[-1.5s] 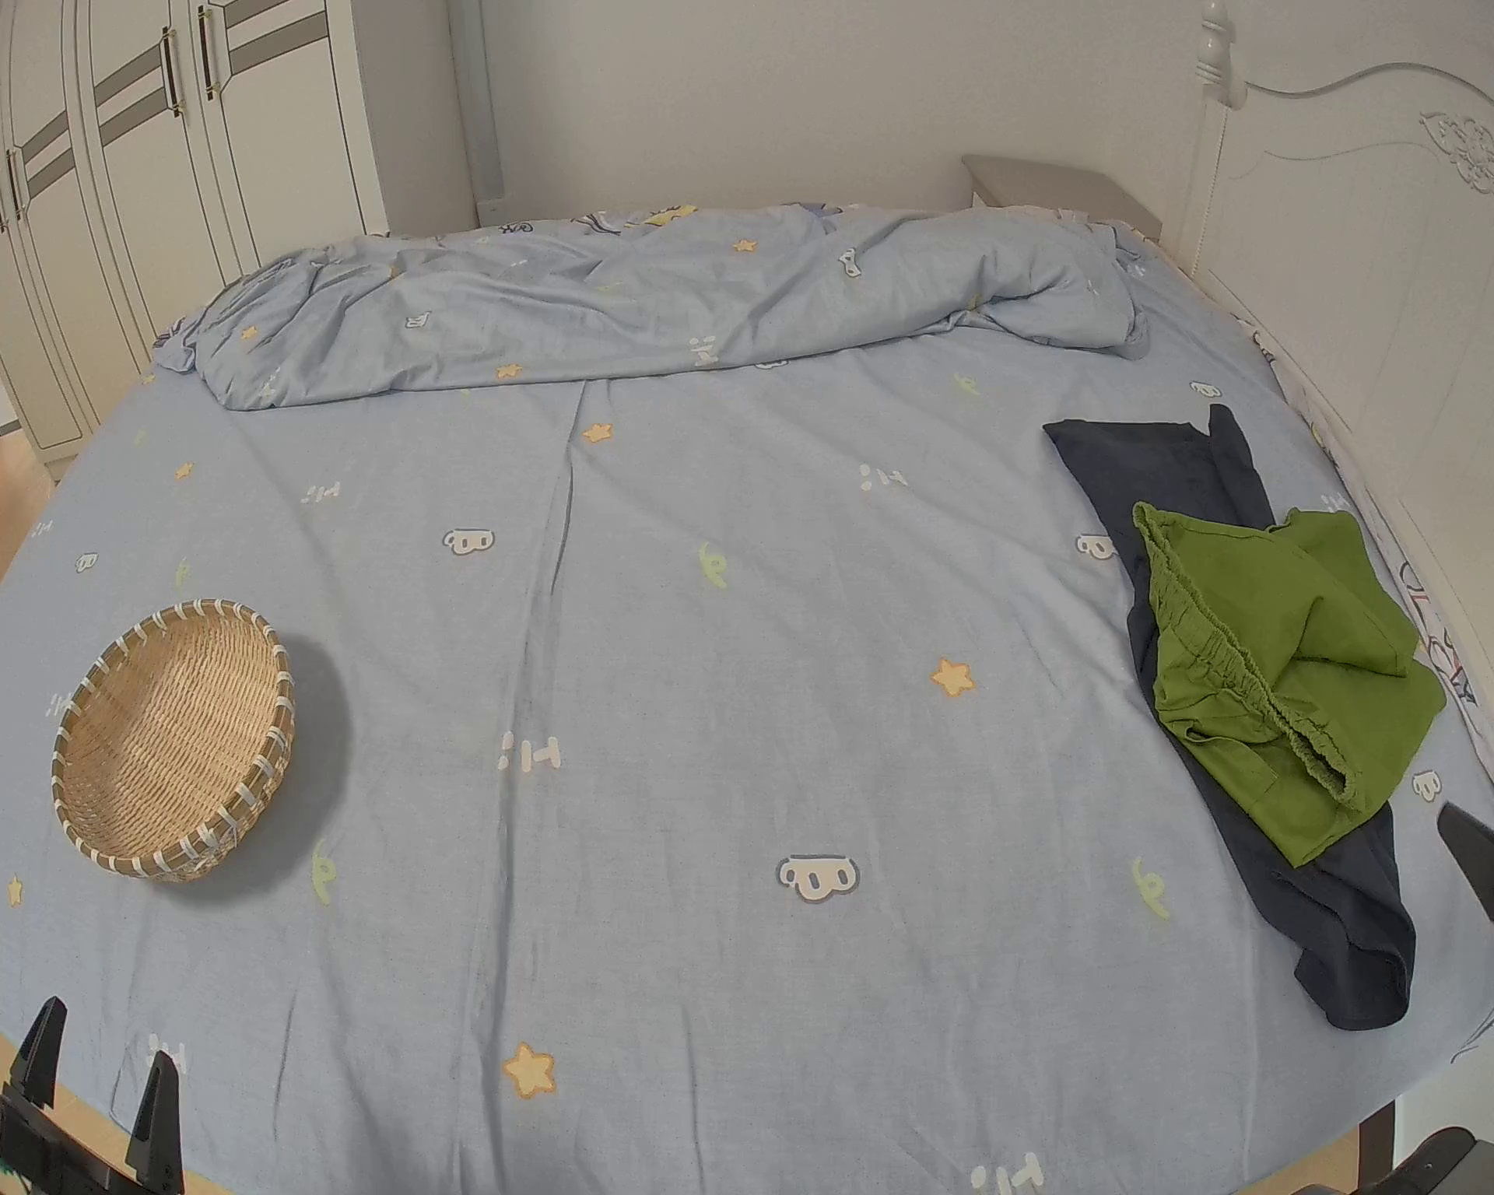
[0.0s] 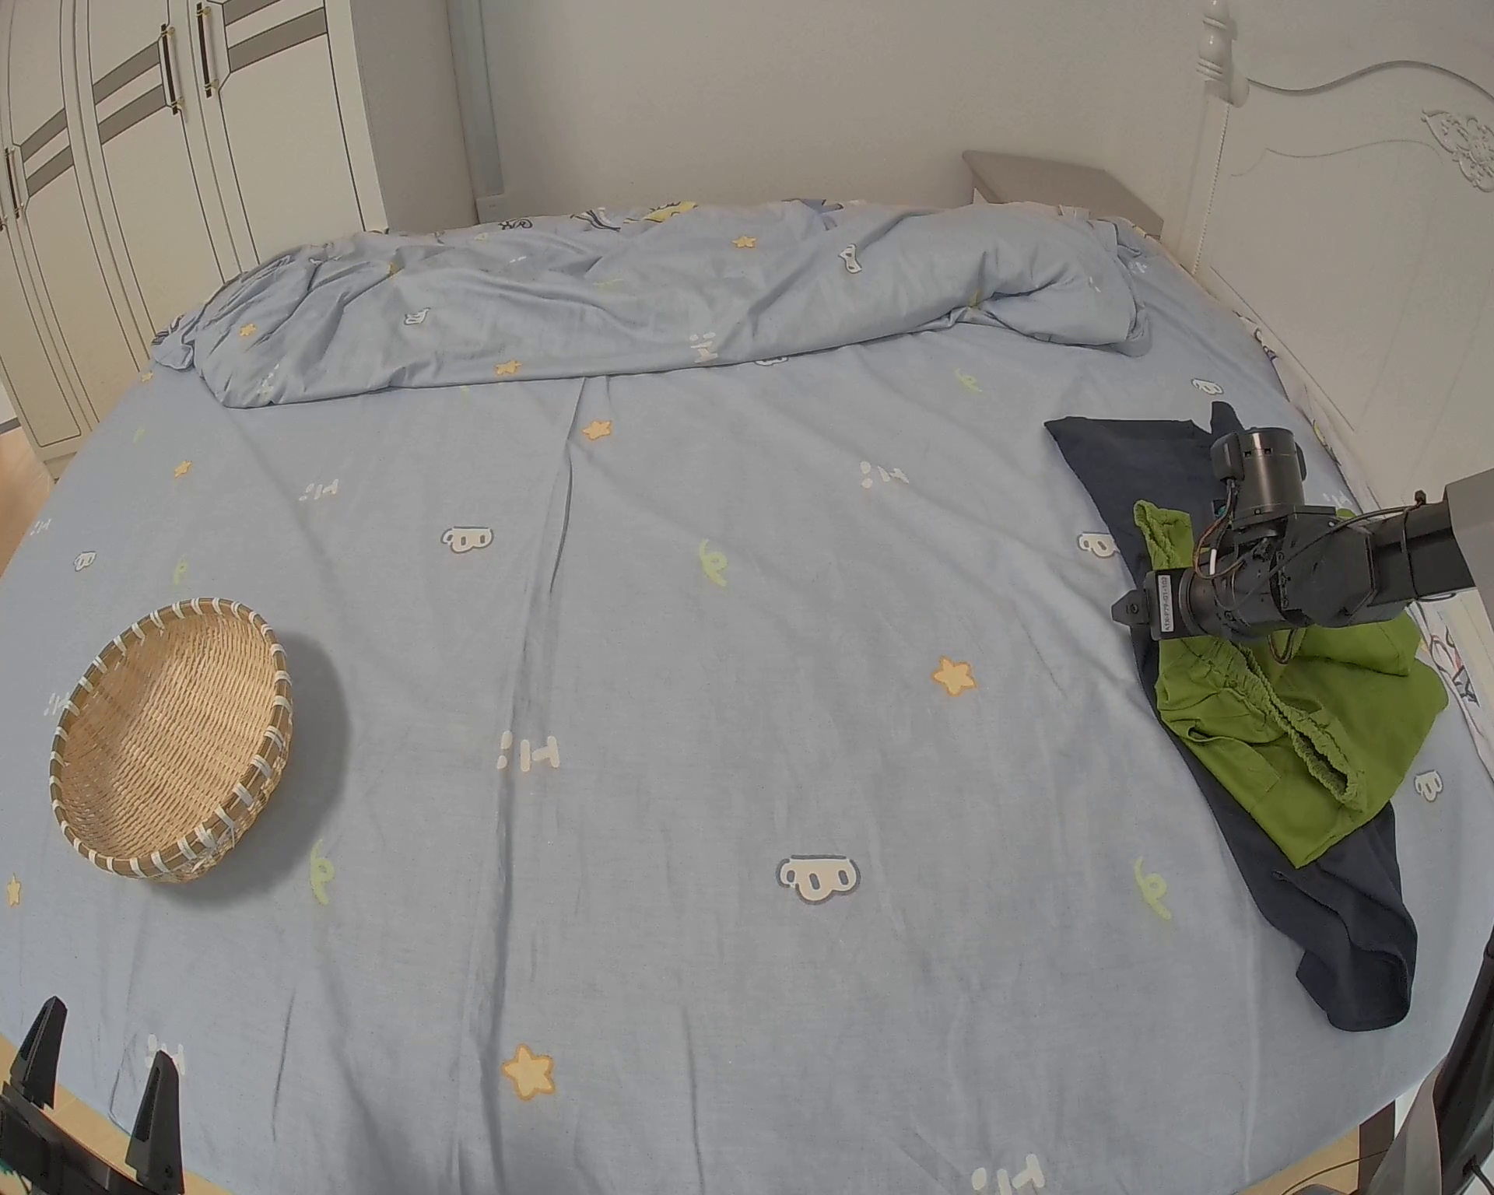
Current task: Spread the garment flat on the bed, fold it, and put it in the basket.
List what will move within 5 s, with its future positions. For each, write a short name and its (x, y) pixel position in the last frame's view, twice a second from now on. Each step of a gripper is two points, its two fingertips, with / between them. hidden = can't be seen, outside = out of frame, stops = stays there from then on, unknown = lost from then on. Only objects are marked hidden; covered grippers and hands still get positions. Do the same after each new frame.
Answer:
green drawstring shorts: (1284, 672) (1285, 672) (1286, 672) (1285, 663) (1233, 664) (1066, 723) (883, 803) (847, 842) stops
robot's left gripper: (60, 995)/(165, 1052) (61, 995)/(165, 1052) (60, 995)/(165, 1052) (60, 995)/(165, 1052) (60, 995)/(165, 1052) (60, 995)/(165, 1052) (60, 995)/(165, 1052) (61, 995)/(165, 1052) (61, 995)/(168, 1054) (50, 983)/(153, 1044) (42, 851)/(76, 924)
robot's right gripper: (1118, 612)/(1208, 603) (1144, 611)/(1236, 600) (1184, 628)/(1194, 626) (1195, 599)/(1207, 600) (1153, 534)/(1167, 539) (915, 492)/(937, 495) (675, 547)/(701, 549) (525, 669)/(688, 657) (705, 660)/(845, 661) (1023, 682)/(1126, 708) (1077, 676)/(1171, 708)

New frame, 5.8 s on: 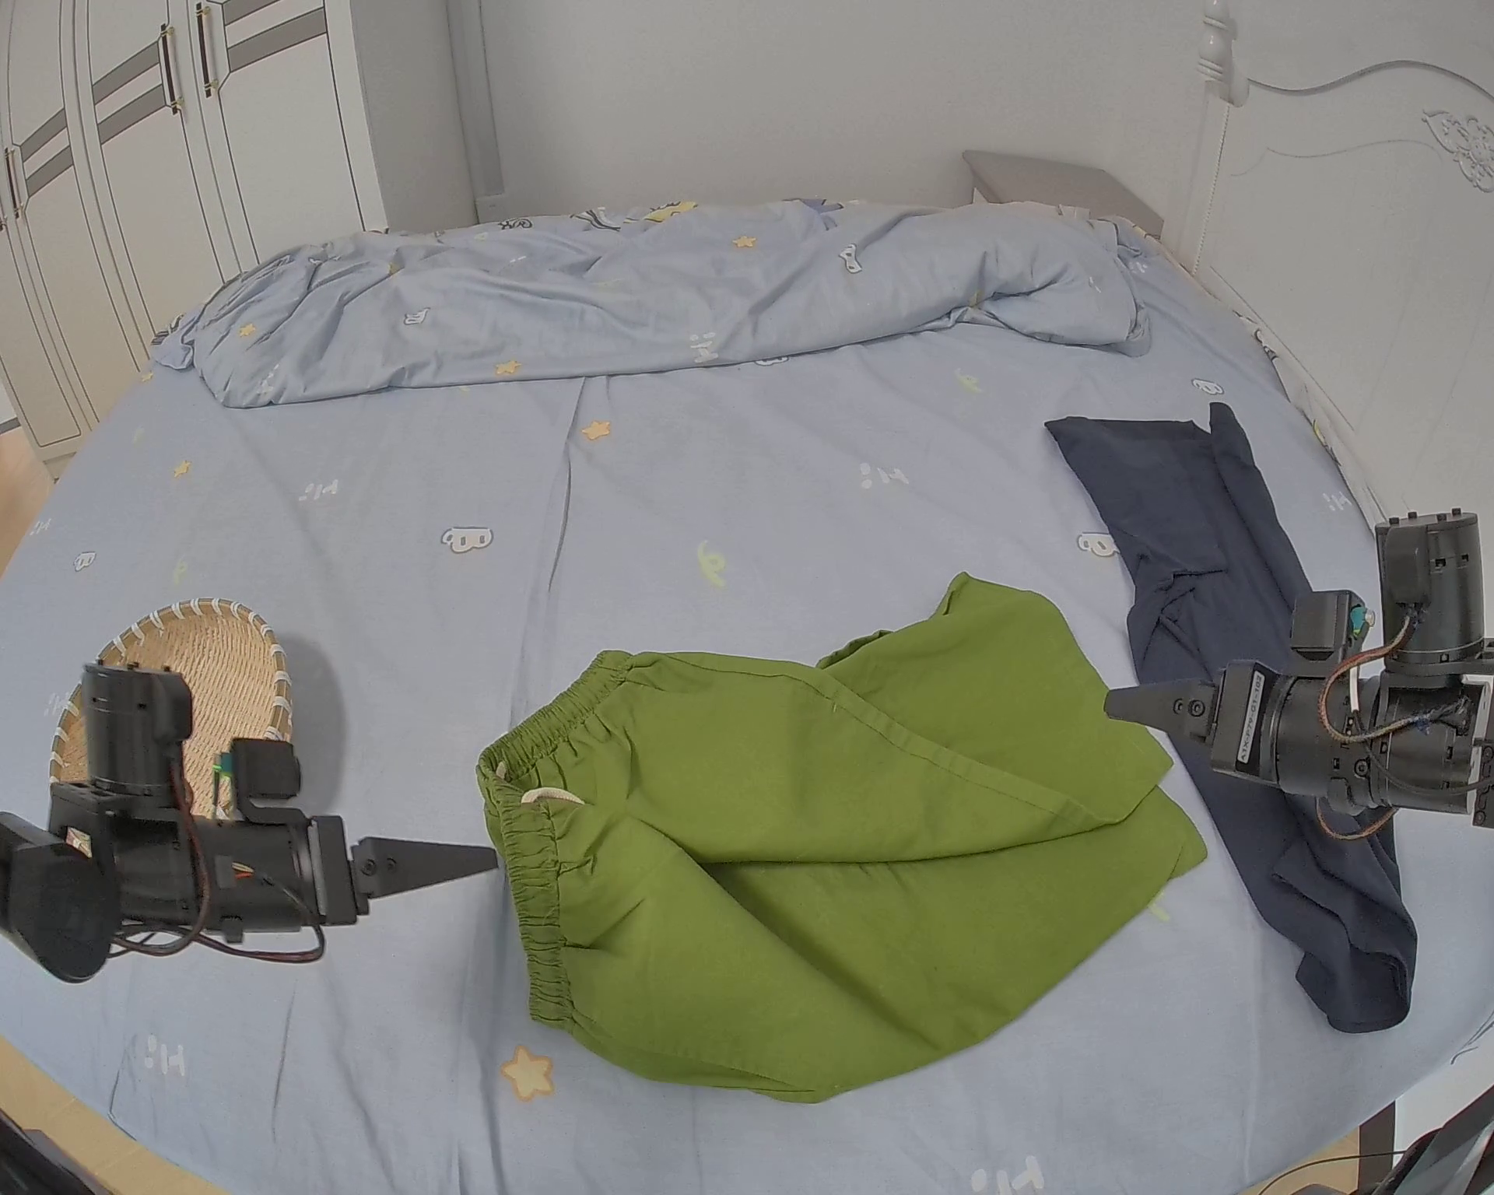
green drawstring shorts: (836, 845) (836, 845) (836, 845) (835, 847) (834, 848) (830, 850) (809, 852) stops
robot's left gripper: (428, 863)/(488, 853) (518, 922)/(578, 921) (564, 914)/(628, 921) (588, 959)/(652, 970) (581, 990)/(646, 1003) (588, 1006)/(595, 1008) (513, 1001)/(520, 1002) (518, 1001)/(526, 1002) (535, 996)/(543, 996) (520, 985)/(527, 986) (520, 987)/(528, 987)
robot's right gripper: (1110, 704)/(1200, 734) (1115, 720)/(1204, 748) (1124, 715)/(1212, 745) (1124, 716)/(1212, 746) (1132, 713)/(1220, 741) (1133, 712)/(1221, 741) (1130, 724)/(1218, 752) (1167, 809)/(1234, 846) (1142, 869)/(1199, 896) (1117, 865)/(1162, 899) (1142, 882)/(1145, 885)

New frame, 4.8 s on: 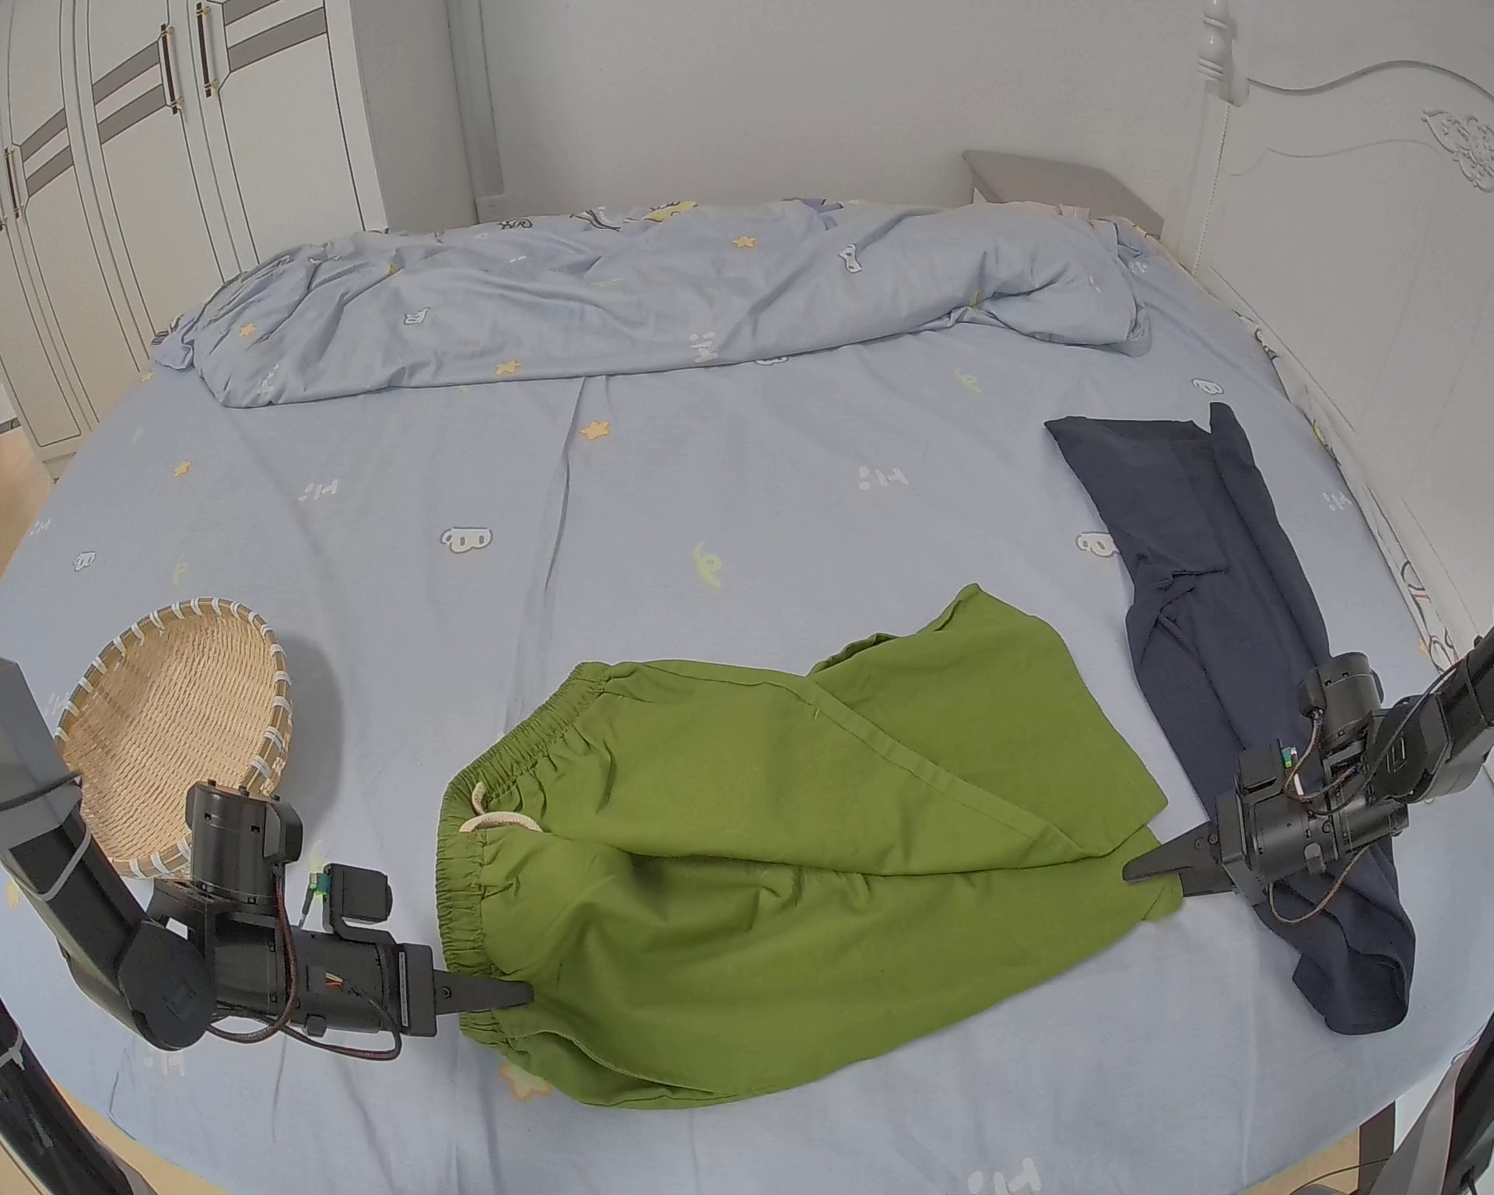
green drawstring shorts: (801, 857) (802, 857) (804, 859) (807, 865) (809, 867) (810, 867) (810, 868) (803, 874) (787, 909) (764, 948) (745, 962)
robot's left gripper: (520, 986)/(528, 987) (514, 981)/(521, 981) (503, 993)/(528, 995) (458, 1018)/(520, 1019) (492, 991)/(551, 987) (489, 1024)/(537, 1021) (479, 1035)/(520, 1034) (470, 1024)/(474, 1023) (407, 1042)/(411, 1040) (356, 1062)/(361, 1060) (329, 1085)/(335, 1084)
robot's right gripper: (1126, 873)/(1147, 892) (1147, 883)/(1150, 886) (1144, 886)/(1148, 888) (1146, 916)/(1149, 918) (1155, 908)/(1158, 911) (1164, 899)/(1167, 901) (1167, 895)/(1170, 898) (1163, 904)/(1167, 906) (1169, 963)/(1174, 964) (1153, 1046)/(1158, 1045) (1121, 1072)/(1126, 1070)

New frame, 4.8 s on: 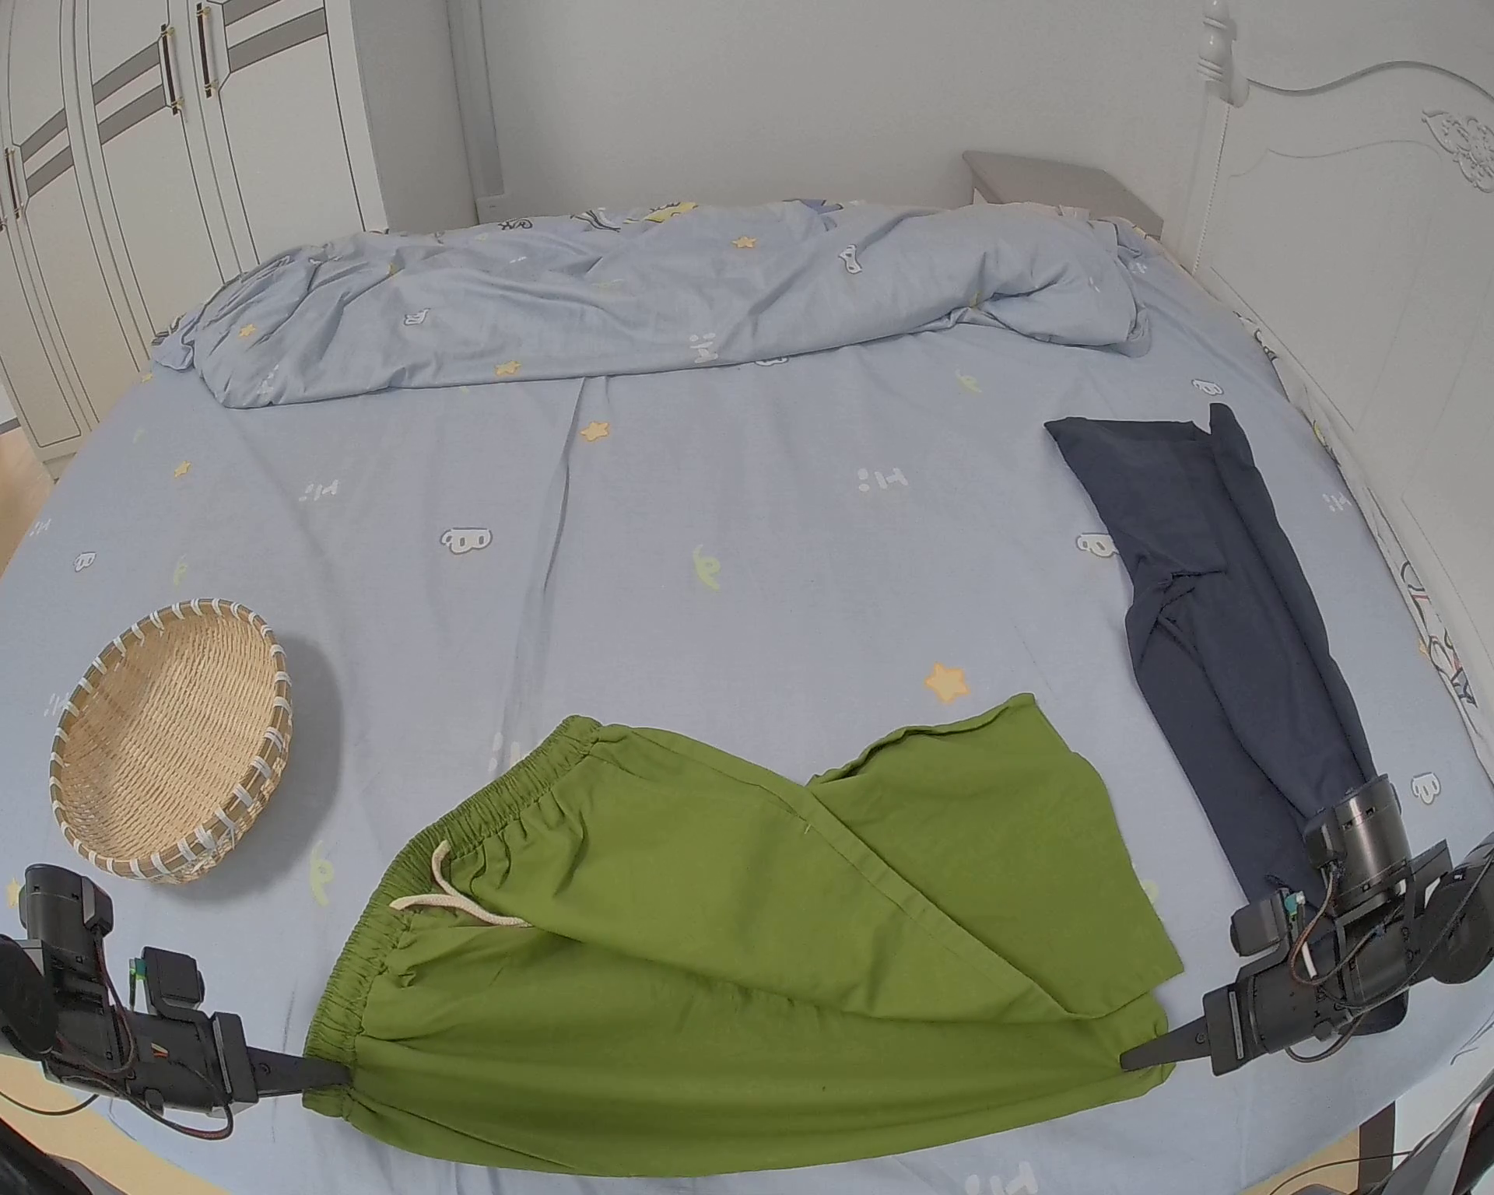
robot's left gripper: (337, 1071)/(343, 1069) (335, 1100)/(341, 1099) (328, 1121)/(382, 1112) (289, 1046)/(351, 1028) (286, 796)/(348, 751) (455, 720)/(530, 677) (523, 730)/(599, 697) (537, 756)/(605, 728) (557, 749)/(564, 746) (463, 698)/(470, 694) (407, 684)/(414, 680)
robot's right gripper: (1130, 1058)/(1135, 1056) (1113, 1079)/(1118, 1077) (1076, 1106)/(1132, 1085) (1107, 1062)/(1170, 1043) (1159, 878)/(1217, 872) (1140, 798)/(1198, 796) (1131, 809)/(1191, 808) (1132, 810)/(1191, 809) (1131, 813)/(1190, 813) (1122, 749)/(1182, 753) (1107, 767)/(1167, 775)

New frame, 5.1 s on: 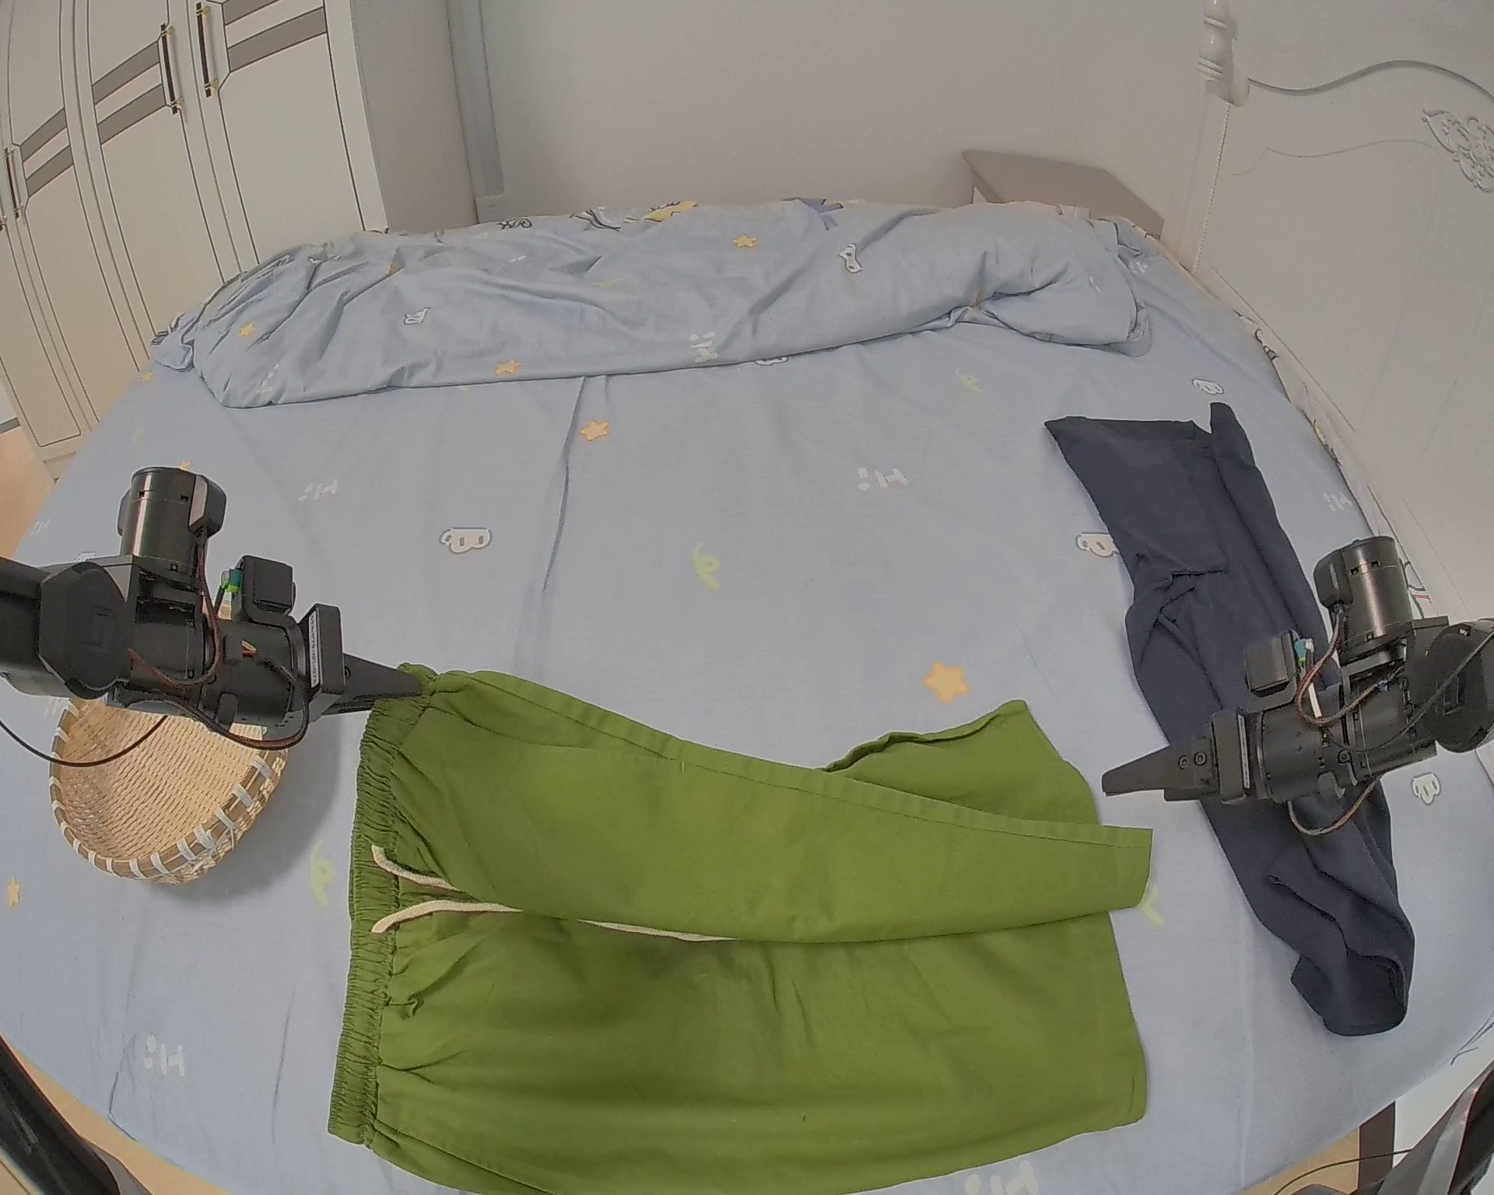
green drawstring shorts: (726, 945) (726, 945) (726, 945) (726, 945) (724, 938) (717, 901) (735, 882) (733, 899) (726, 880) (726, 852) (726, 845)
robot's left gripper: (411, 687)/(417, 683) (413, 691)/(419, 687) (415, 695)/(421, 690) (412, 695)/(419, 691) (396, 692)/(402, 688) (347, 650)/(352, 645) (343, 644)/(349, 640) (346, 646)/(352, 641) (346, 623)/(352, 619) (352, 596)/(358, 592) (357, 592)/(363, 589)
robot's right gripper: (1107, 786)/(1167, 794) (1092, 830)/(1151, 831) (1075, 859)/(1130, 856) (1105, 854)/(1109, 854) (1103, 771)/(1108, 770) (1075, 606)/(1082, 605) (1158, 585)/(1162, 583) (1126, 625)/(1132, 624) (1046, 554)/(1053, 554) (1007, 507)/(1013, 507) (979, 493)/(985, 493)

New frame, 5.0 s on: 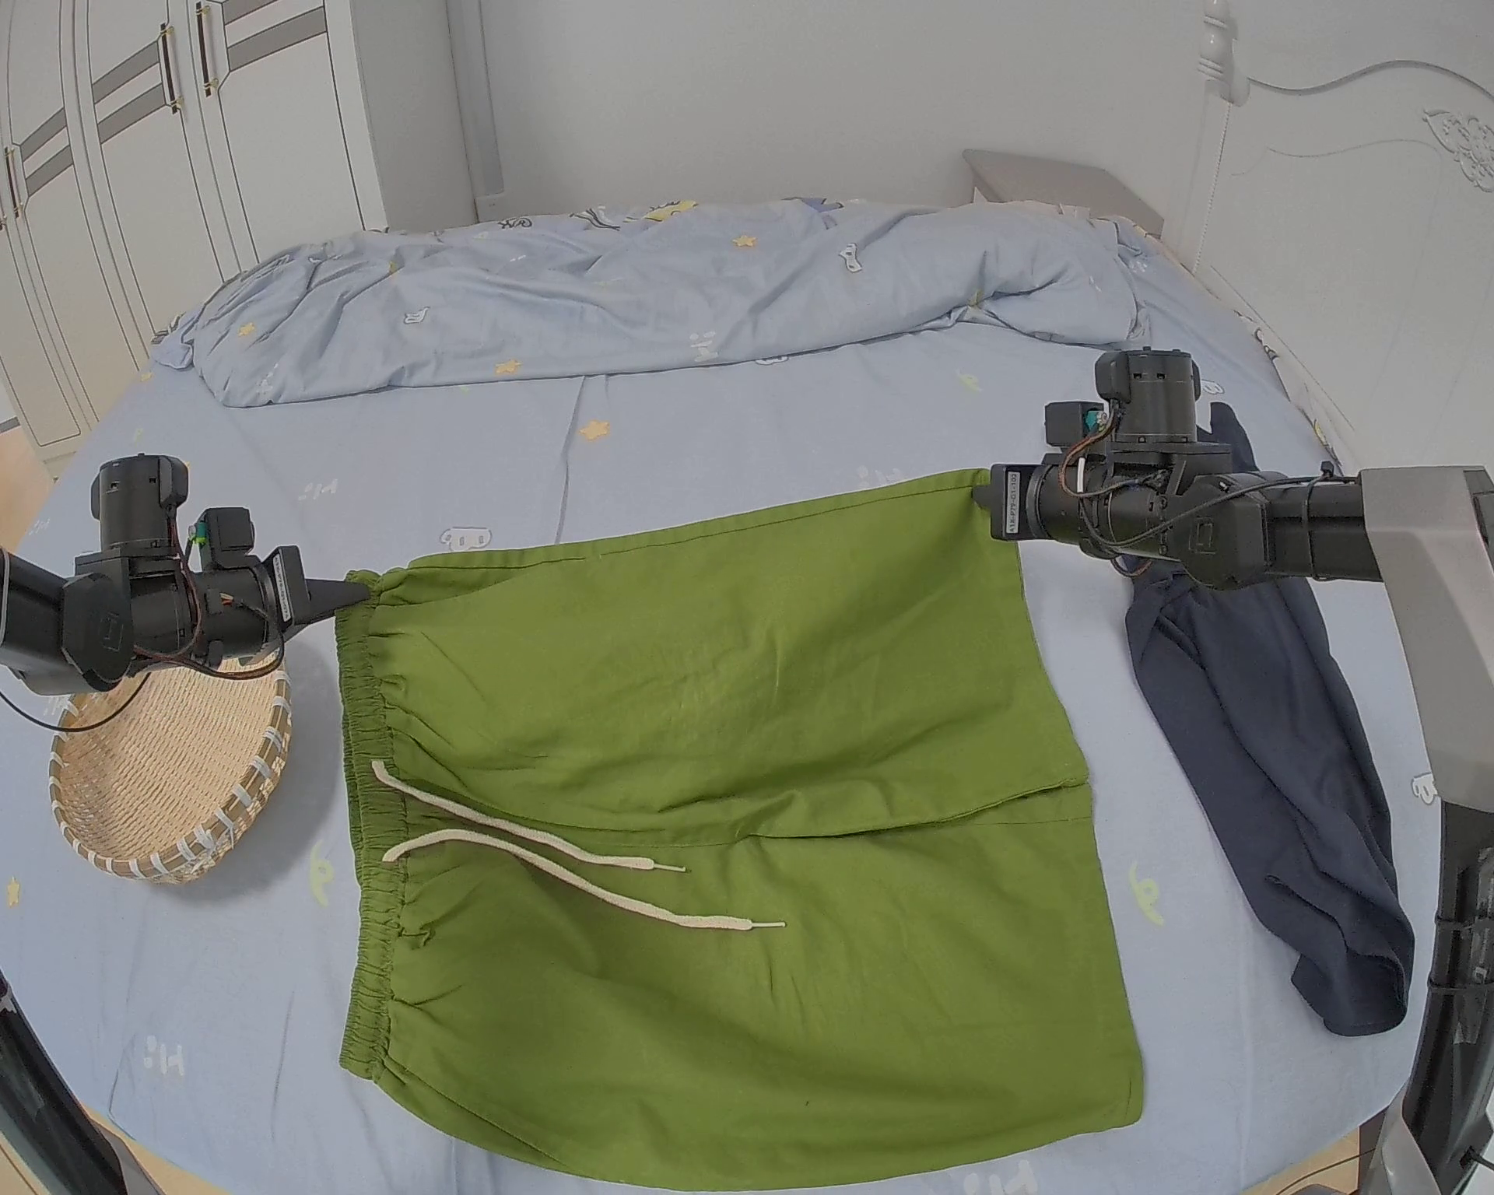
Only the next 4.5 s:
robot's left gripper: (357, 592)/(363, 589) (352, 607)/(358, 604) (349, 616)/(404, 591) (343, 627)/(409, 591) (328, 815)/(387, 774) (330, 996)/(384, 960) (374, 1025)/(431, 997) (394, 1040)/(445, 1009) (399, 1030)/(403, 1027) (351, 1012)/(356, 1010)
robot's right gripper: (979, 493)/(985, 493) (966, 508)/(973, 508) (927, 523)/(1000, 519) (958, 529)/(1045, 529) (1038, 663)/(1126, 677) (1094, 766)/(1176, 776) (1092, 774)/(1174, 781) (1096, 771)/(1178, 779) (1097, 772)/(1178, 780) (1101, 865)/(1181, 863)

